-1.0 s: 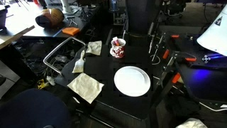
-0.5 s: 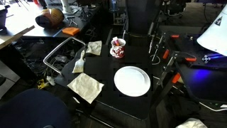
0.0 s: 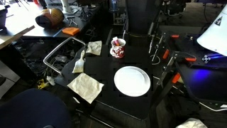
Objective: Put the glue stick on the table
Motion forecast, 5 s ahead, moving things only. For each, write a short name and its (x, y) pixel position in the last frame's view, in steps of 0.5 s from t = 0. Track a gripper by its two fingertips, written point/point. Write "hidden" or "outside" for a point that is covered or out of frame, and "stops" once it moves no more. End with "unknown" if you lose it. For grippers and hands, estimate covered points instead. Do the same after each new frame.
gripper: outside outside/(119, 0) (120, 4)/(113, 8) (124, 14)/(114, 18) (125, 22)/(115, 26) (127, 29)/(116, 34) (125, 34)/(114, 38) (124, 36)/(113, 40) (122, 38)/(112, 42) (121, 39)/(112, 42) (117, 40)/(112, 42)

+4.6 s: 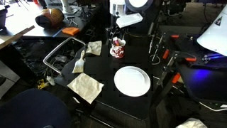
glue stick: (118, 45) (117, 44) (116, 43) (115, 42) (114, 32) (113, 23) (110, 22) (111, 25) (112, 34) (111, 44) (108, 52)
gripper: (121, 39)/(112, 42) (117, 40)/(112, 41) (116, 40)/(113, 41) (115, 36)/(111, 38) (115, 27)/(111, 28) (113, 16)/(109, 16) (107, 11)/(103, 12) (110, 17)/(106, 18) (110, 24)/(107, 25) (105, 37)/(102, 40) (103, 45)/(101, 48)

